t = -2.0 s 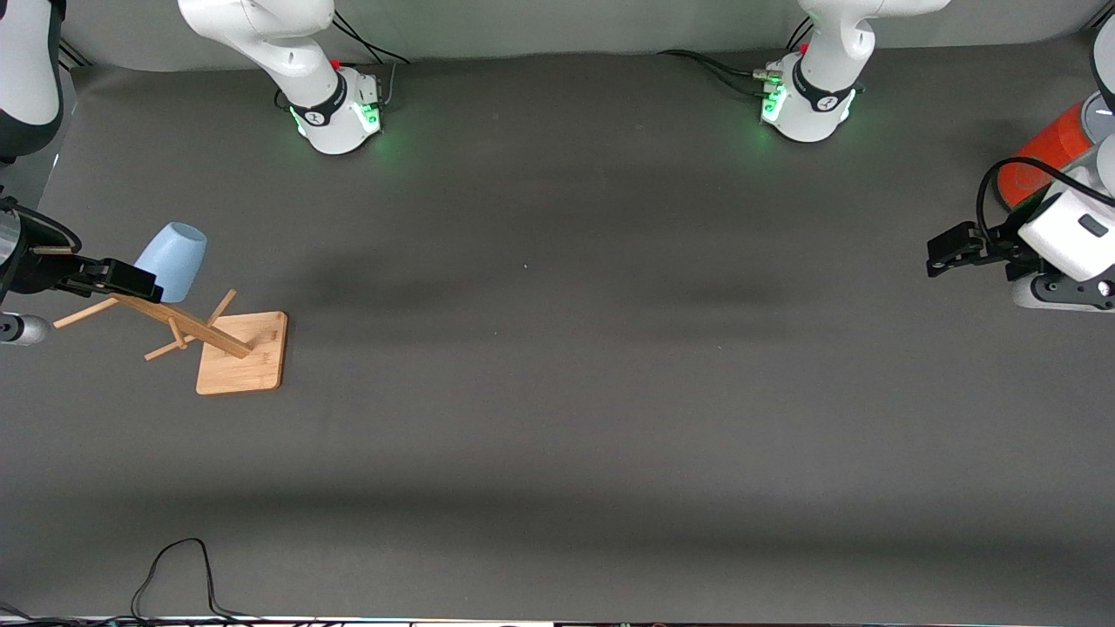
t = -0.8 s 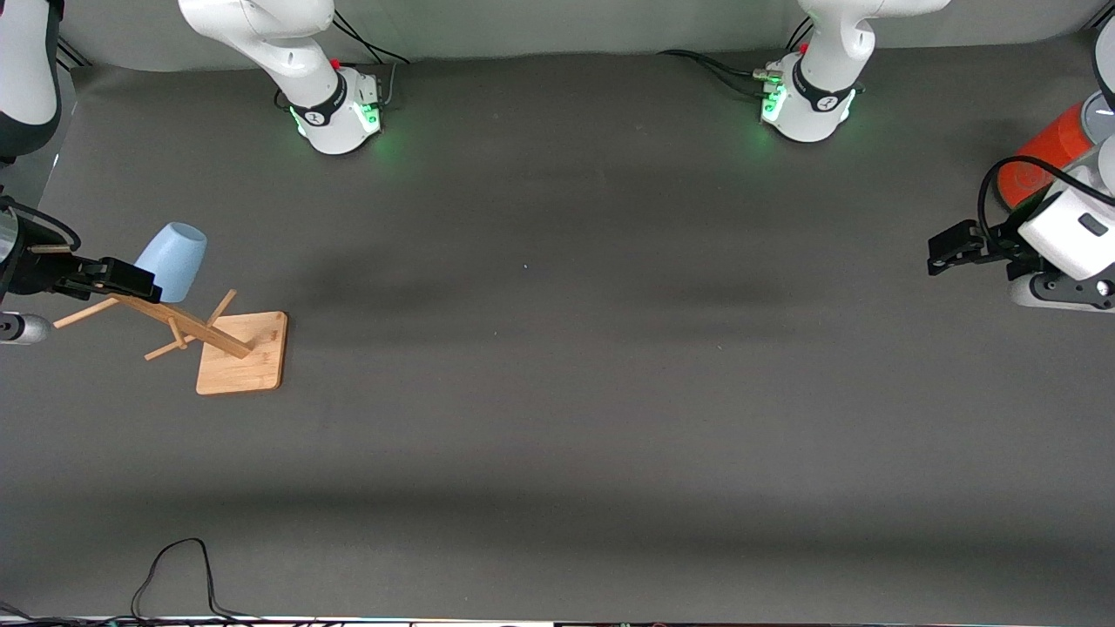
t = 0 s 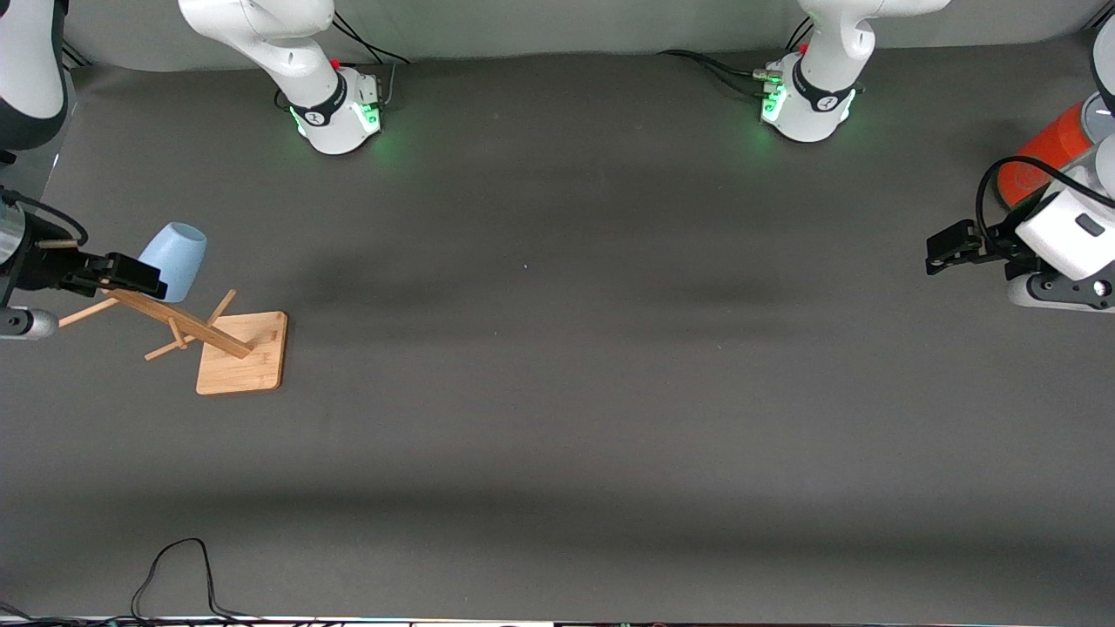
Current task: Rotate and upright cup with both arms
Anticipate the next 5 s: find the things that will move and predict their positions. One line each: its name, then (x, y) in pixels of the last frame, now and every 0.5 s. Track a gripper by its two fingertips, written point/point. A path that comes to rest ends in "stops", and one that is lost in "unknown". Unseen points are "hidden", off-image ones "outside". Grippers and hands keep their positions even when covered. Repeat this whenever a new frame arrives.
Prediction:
light blue cup: (169, 261) (169, 261) (169, 261) (169, 261) (169, 261) (169, 261) (168, 256) (172, 239) (250, 194) (412, 186) (532, 241)
robot's right gripper: (97, 289)/(162, 292) (60, 227)/(120, 235) (63, 213)/(111, 239) (85, 221)/(121, 258) (127, 245)/(160, 279) (150, 252)/(180, 286) (156, 256)/(181, 284) (155, 237)/(183, 265) (233, 187)/(258, 221) (401, 170)/(414, 213) (532, 230)/(533, 272)

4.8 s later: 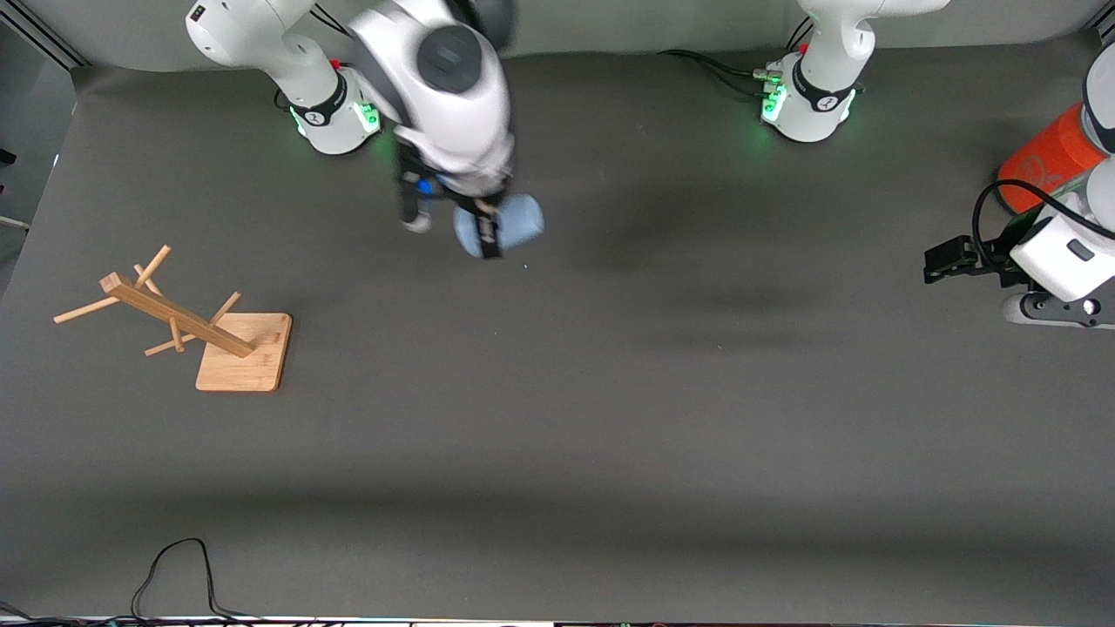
light blue cup: (498, 225) (574, 261) (595, 280) (599, 289) (599, 295) (598, 300) (598, 306) stops
robot's left gripper: (929, 277)/(1000, 281) (930, 277)/(1001, 281) (930, 277)/(1001, 280) (929, 278)/(999, 281) (910, 278)/(980, 281) (826, 279)/(893, 278) (722, 279)/(784, 270) (595, 277)/(649, 266) (545, 290)/(588, 278) (571, 305)/(601, 295) (583, 305)/(593, 301)
robot's right gripper: (486, 206)/(491, 250) (569, 245)/(566, 285) (587, 264)/(584, 299) (589, 270)/(585, 307) (589, 272)/(584, 313) (576, 244)/(573, 290) (480, 214)/(493, 271) (308, 220)/(343, 275) (149, 231)/(199, 271) (99, 253)/(159, 272) (74, 279)/(141, 281)

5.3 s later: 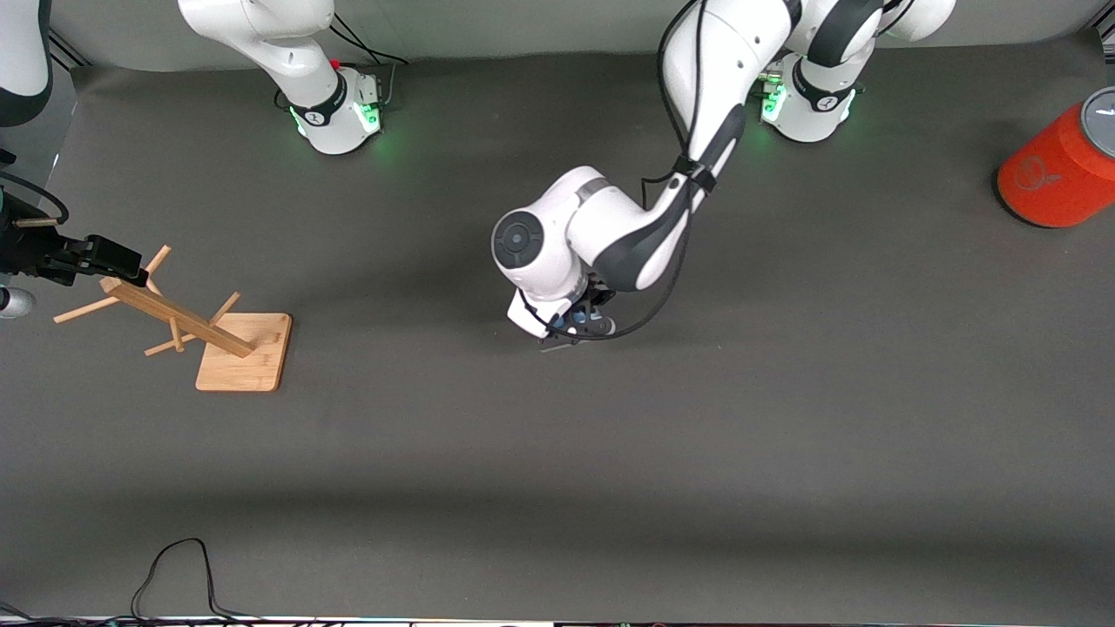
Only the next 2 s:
robot's left gripper: (585, 309)/(590, 308) (575, 307)/(578, 307) (568, 305)/(596, 299) (603, 307)/(656, 302) (775, 303)/(841, 304)

